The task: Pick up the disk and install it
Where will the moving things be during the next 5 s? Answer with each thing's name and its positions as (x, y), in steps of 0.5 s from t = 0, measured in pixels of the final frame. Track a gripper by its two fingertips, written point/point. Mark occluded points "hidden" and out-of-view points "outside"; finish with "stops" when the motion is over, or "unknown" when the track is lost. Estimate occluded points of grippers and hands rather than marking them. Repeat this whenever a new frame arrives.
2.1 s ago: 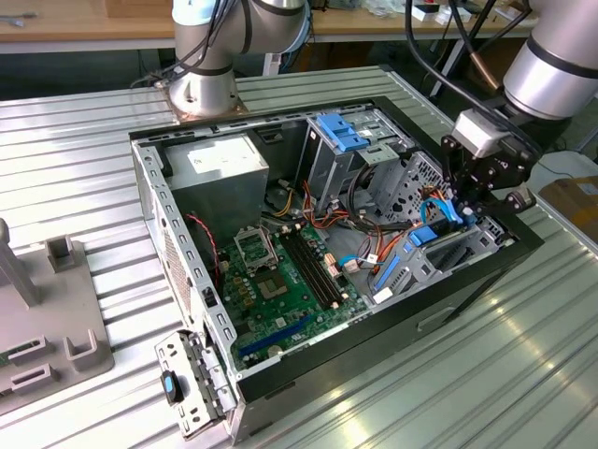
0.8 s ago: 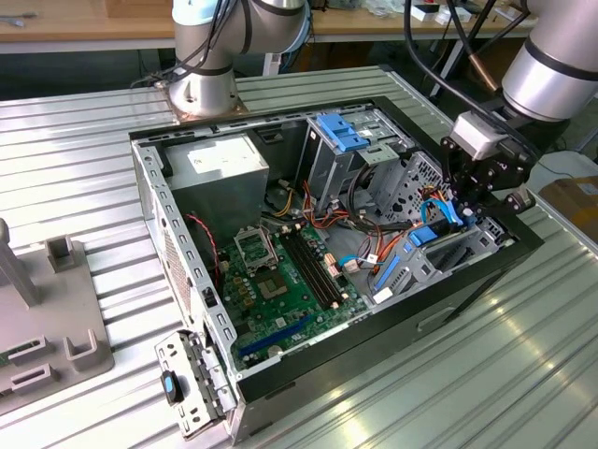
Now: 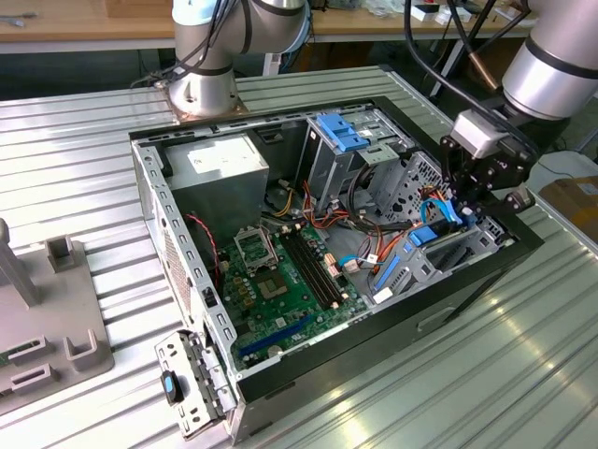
gripper: (452, 212)/(456, 216) (452, 213)/(455, 217) (450, 215)/(454, 219) (449, 216)/(453, 220) (449, 217)/(453, 221) (447, 215)/(454, 223) (451, 210)/(459, 218) (455, 204)/(463, 212) (458, 202)/(466, 210) (462, 196)/(470, 203) (460, 196)/(468, 204)

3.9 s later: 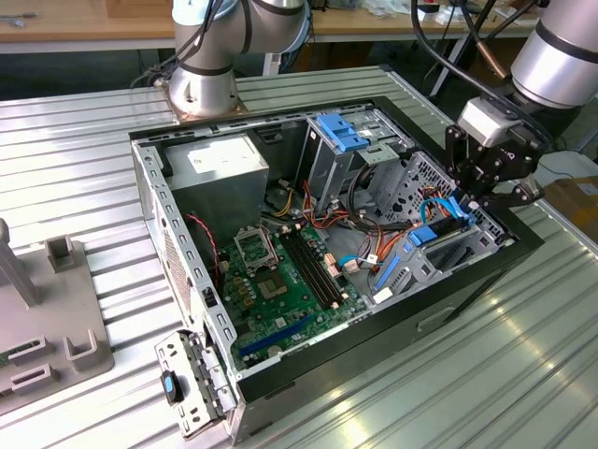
gripper: (457, 203)/(465, 211) (461, 197)/(469, 205) (461, 196)/(469, 203) (457, 197)/(465, 205) (457, 197)/(465, 205) (461, 192)/(470, 200) (461, 192)/(469, 200) (461, 192)/(469, 200) (462, 191)/(471, 199) (468, 188)/(476, 196) (470, 187)/(478, 195)

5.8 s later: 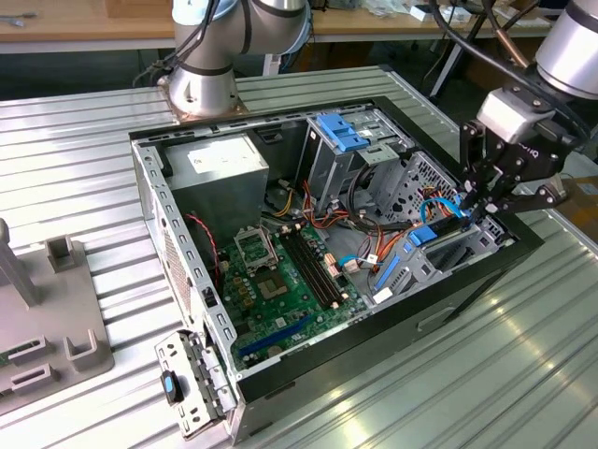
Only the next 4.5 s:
gripper: (471, 206)/(480, 214) (467, 215)/(476, 223) (466, 217)/(475, 225) (468, 219)/(473, 224) (469, 219)/(472, 223) (469, 219)/(472, 223) (468, 219)/(472, 223) (468, 219)/(471, 223) (465, 216)/(468, 220) (459, 215)/(462, 218)

